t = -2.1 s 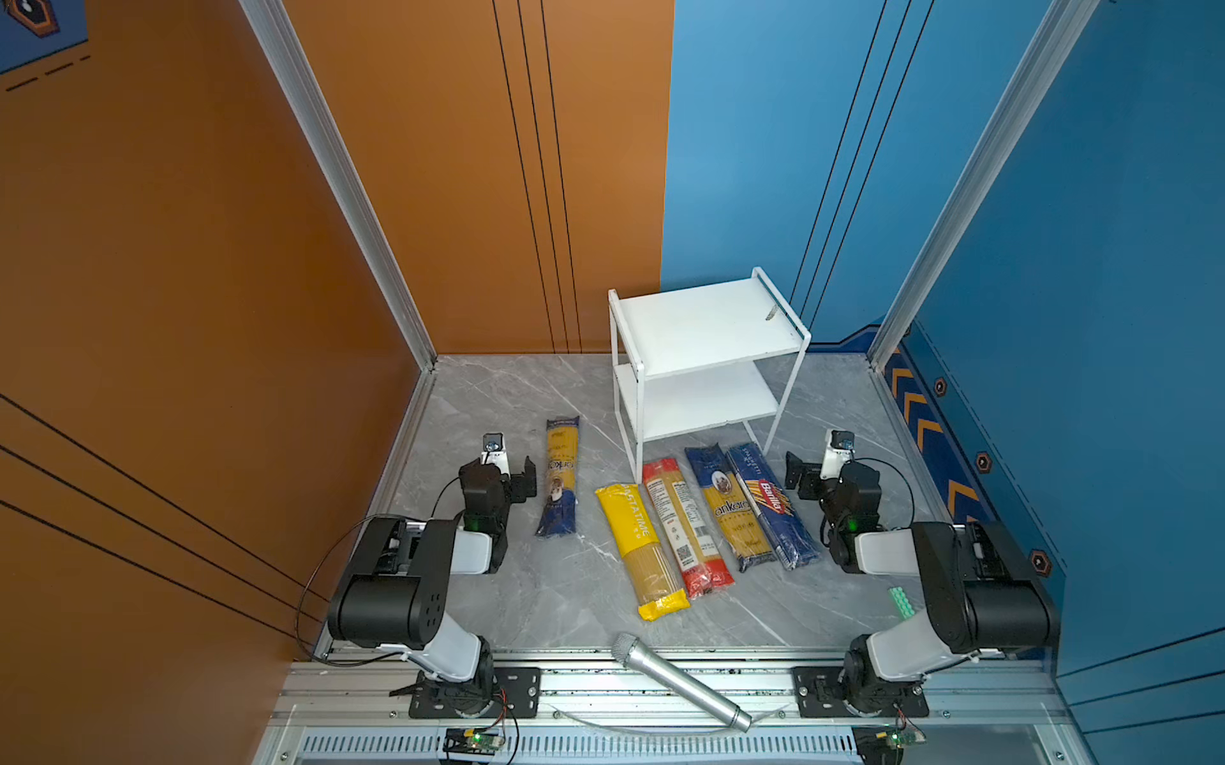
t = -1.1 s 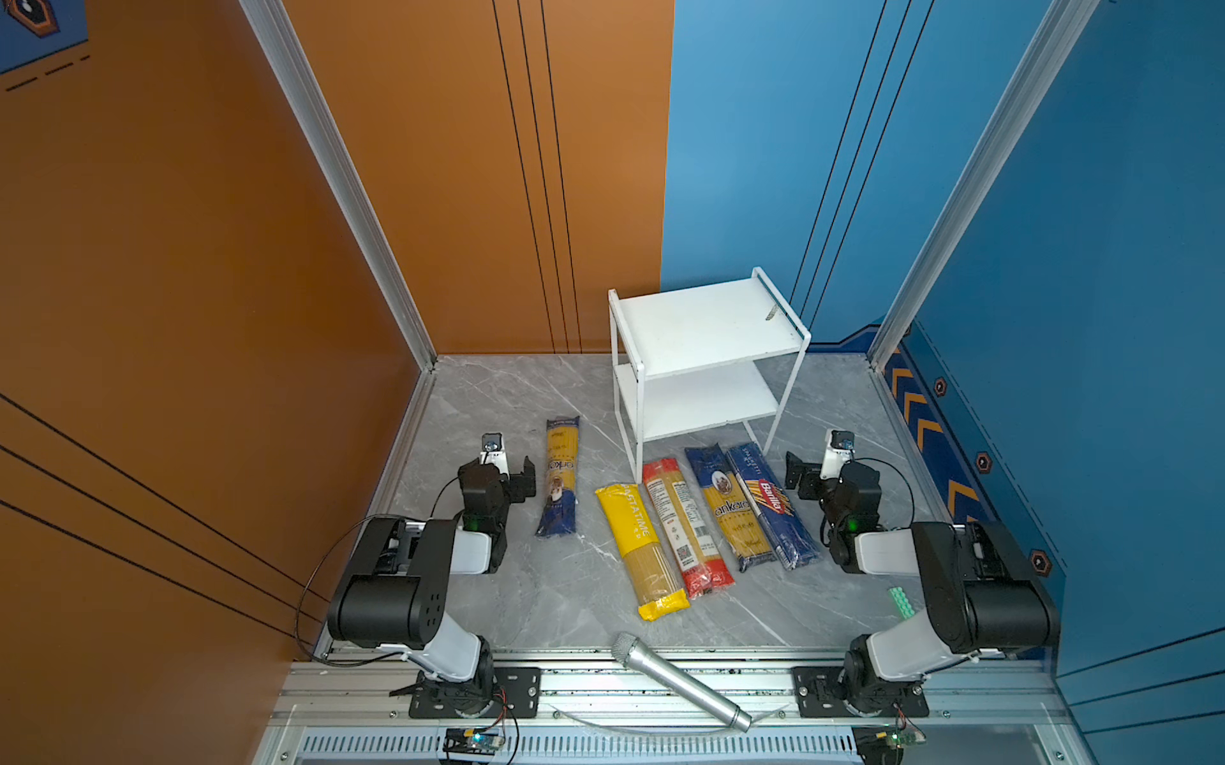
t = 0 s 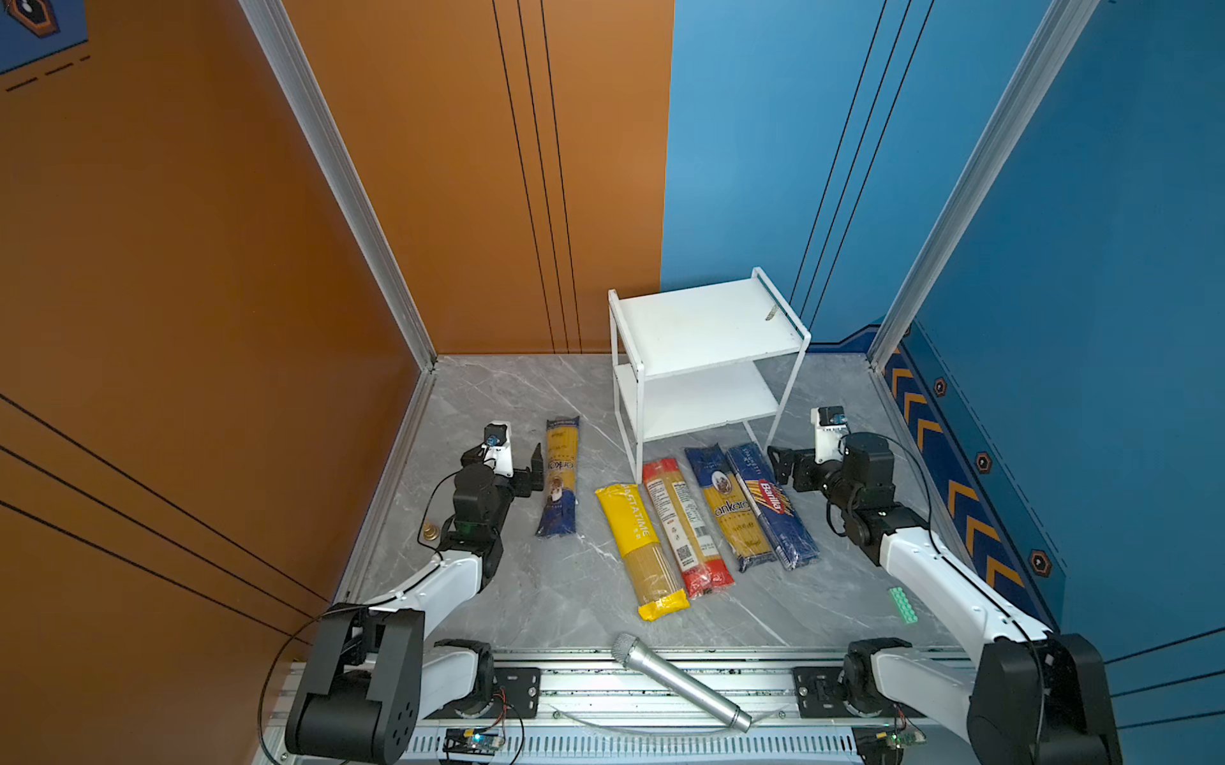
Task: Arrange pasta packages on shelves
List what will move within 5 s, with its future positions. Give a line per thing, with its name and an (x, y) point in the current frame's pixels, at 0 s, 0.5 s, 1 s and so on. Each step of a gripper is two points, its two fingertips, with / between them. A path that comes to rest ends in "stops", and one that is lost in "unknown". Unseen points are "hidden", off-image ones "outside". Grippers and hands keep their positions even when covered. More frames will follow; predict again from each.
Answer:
robot's left gripper: (492, 442)/(540, 447) (528, 453)/(574, 460) (544, 477)/(589, 481) (548, 495)/(593, 498) (542, 504)/(588, 507) (541, 513)/(587, 515) (541, 515)/(584, 516) (537, 516)/(582, 515) (537, 516)/(576, 513) (547, 515)/(568, 513) (554, 509)/(568, 508)
robot's right gripper: (772, 449)/(818, 444) (733, 491)/(775, 480) (725, 514)/(765, 504) (718, 522)/(758, 511) stops

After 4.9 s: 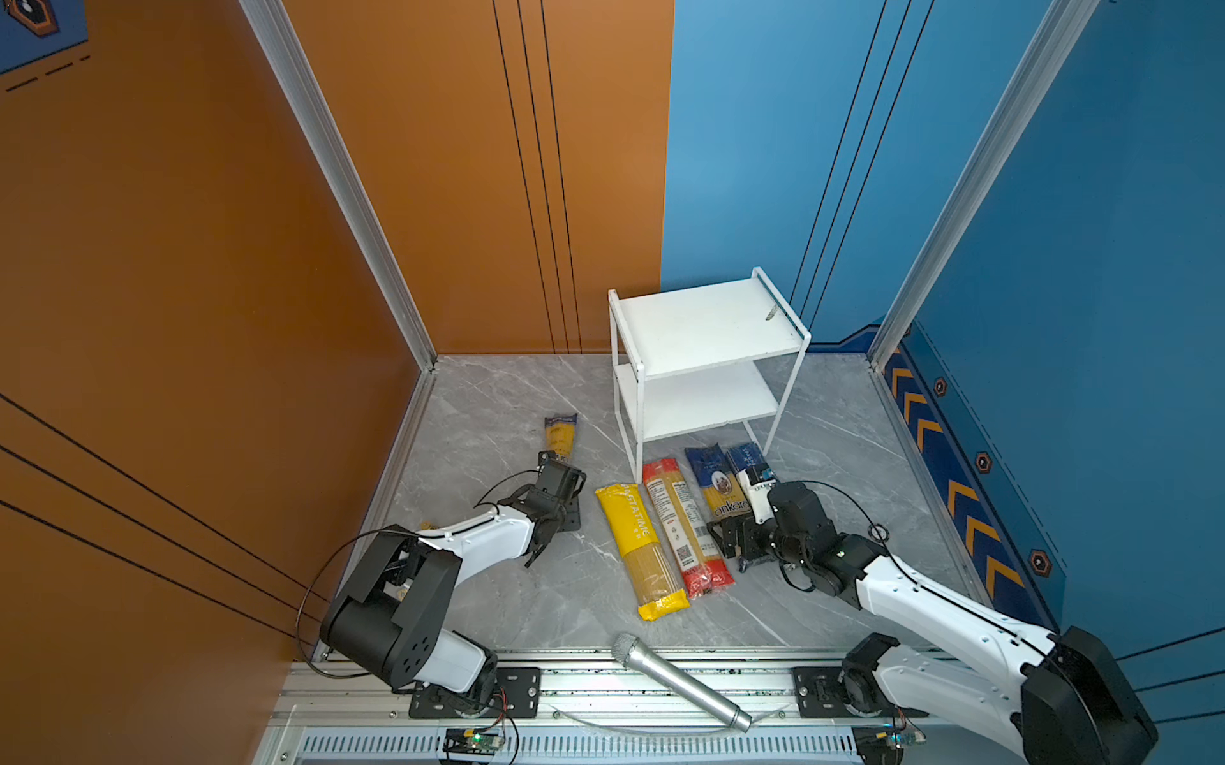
blue and yellow spaghetti pack: (559, 472) (560, 472) (558, 441) (553, 389) (567, 322) (598, 252) (652, 244) (670, 252) (683, 264) (662, 266) (665, 277)
robot's left gripper: (553, 510)/(566, 509) (560, 511)/(573, 509) (556, 494)/(570, 491) (552, 458)/(566, 453) (571, 390)/(586, 385) (602, 331)/(616, 326) (664, 325)/(678, 321) (674, 332)/(690, 328) (683, 345)/(701, 342) (667, 345)/(685, 342) (670, 355)/(689, 352)

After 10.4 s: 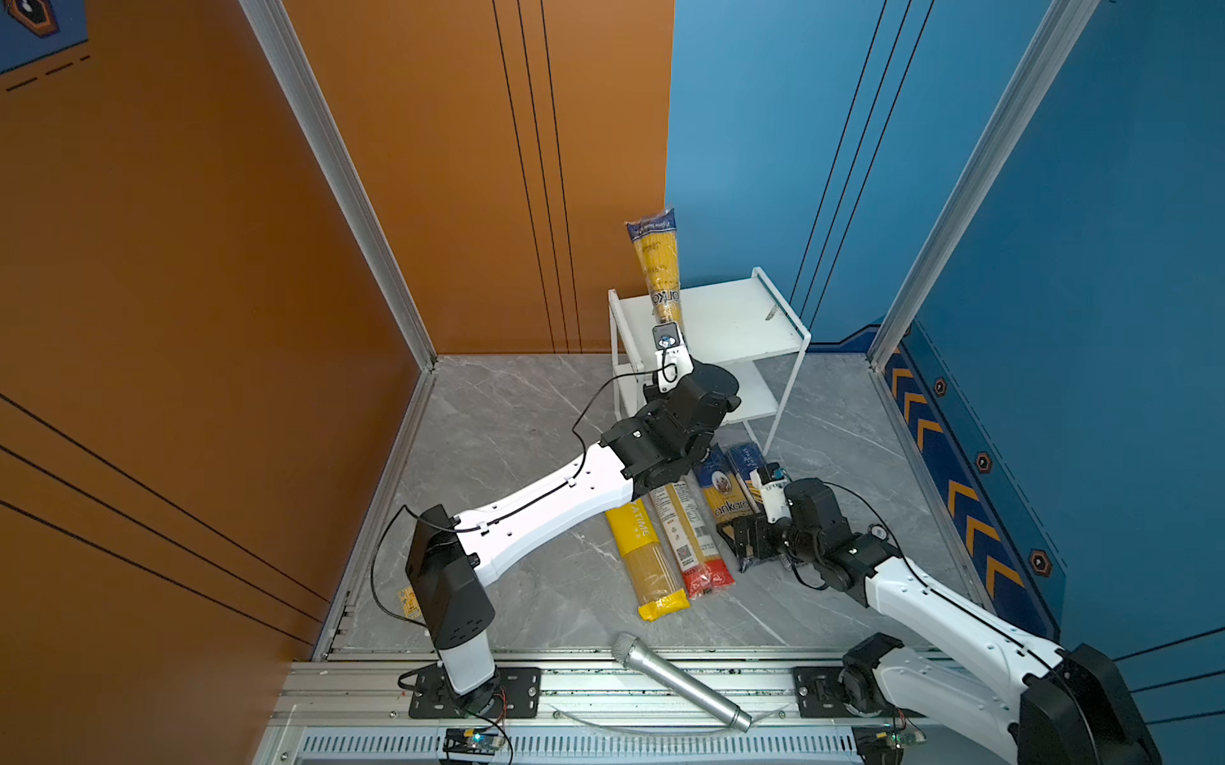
blue and yellow spaghetti pack: (662, 289) (672, 333) stops
robot's left gripper: (671, 361)/(689, 357) (661, 347)/(687, 339) (658, 346)/(689, 337) (632, 349)/(676, 336) (566, 370)/(623, 349) (523, 418)/(572, 395) (526, 454)/(573, 434) (520, 462)/(565, 440) stops
robot's right gripper: (720, 527)/(760, 517) (720, 528)/(759, 517) (720, 527)/(760, 517) (720, 527)/(760, 517) (708, 532)/(746, 518) (668, 562)/(705, 537) (636, 575)/(675, 546) (628, 582)/(667, 554) (635, 596)/(672, 567) (637, 592)/(667, 569) (644, 583)/(664, 569)

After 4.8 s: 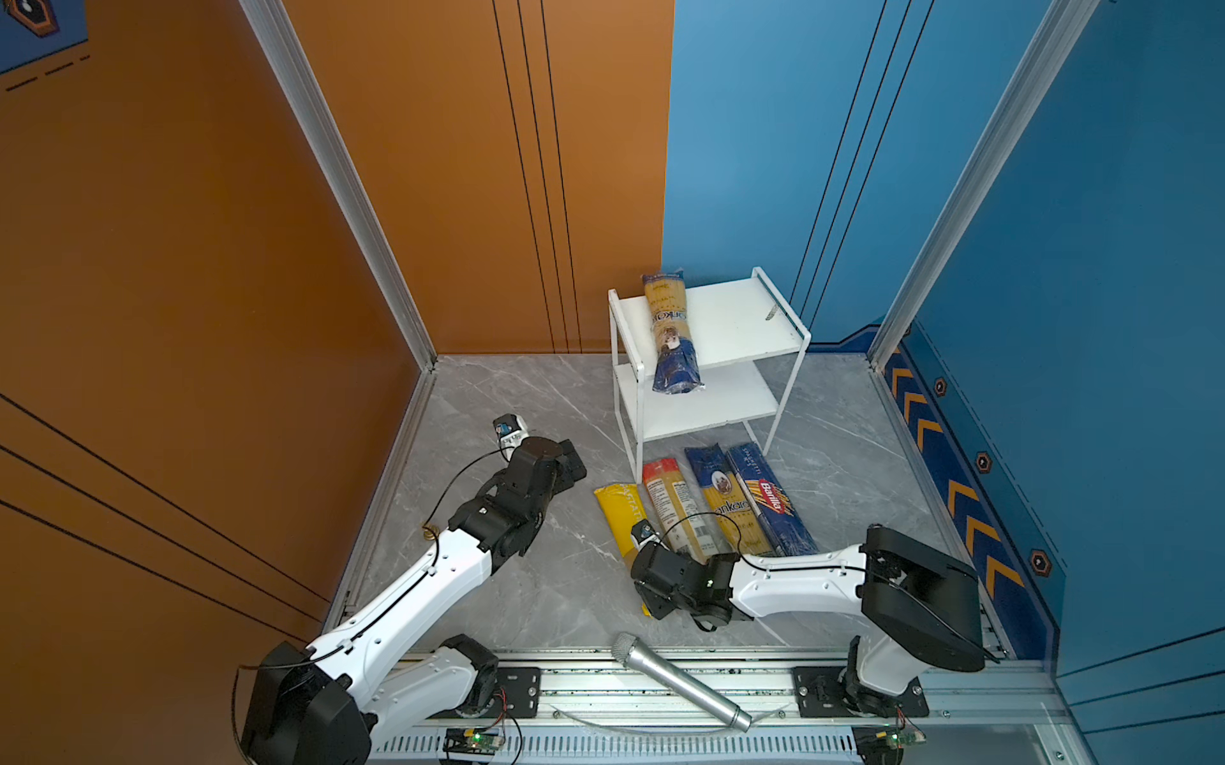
yellow spaghetti pack: (641, 551) (641, 545) (643, 542) (650, 540) (669, 533) (698, 522) (759, 517) (834, 498) (843, 422) (835, 333) (760, 322)
robot's left gripper: (526, 468)/(571, 446) (530, 464)/(575, 443) (529, 464)/(574, 443) (530, 465)/(574, 444) (535, 467)/(579, 447) (538, 469)/(582, 449) (541, 470)/(585, 451) (544, 471)/(588, 452) (548, 472)/(592, 454) stops
robot's right gripper: (642, 586)/(664, 569) (647, 580)/(666, 567) (652, 575)/(668, 563) (657, 573)/(672, 562) (679, 562)/(694, 552) (711, 552)/(727, 544) (760, 548)/(779, 544) (828, 531)/(850, 535) (849, 477)/(872, 481) (827, 369)/(850, 370) (754, 347)/(773, 345)

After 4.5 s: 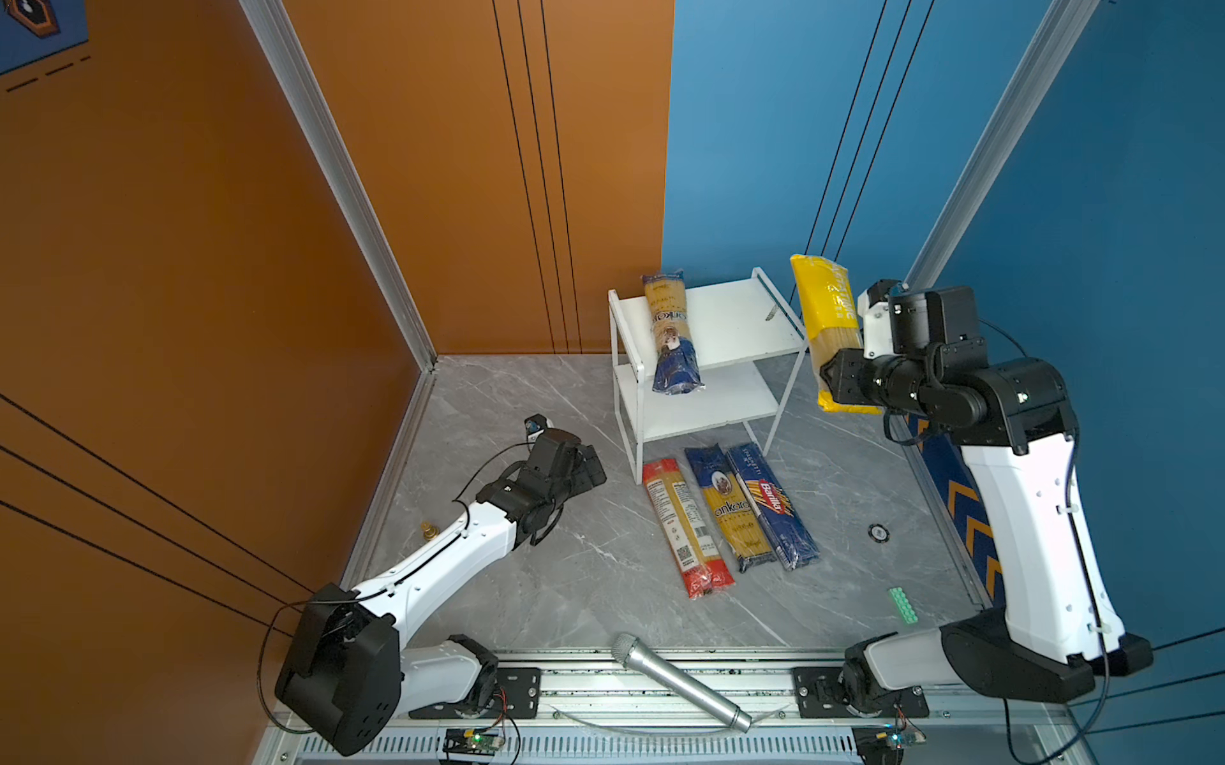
yellow spaghetti pack: (835, 333) (760, 322) (718, 314) (720, 311) (711, 316) (713, 319) stops
robot's right gripper: (827, 369)/(850, 370) (754, 347)/(774, 345) (720, 346)/(739, 343) (720, 340)/(739, 337) (714, 344)/(734, 341) (710, 345)/(736, 341) (701, 341)/(740, 334) (720, 326)/(764, 319) (750, 376)/(795, 367) (761, 466)/(803, 457) (724, 530)/(761, 519)

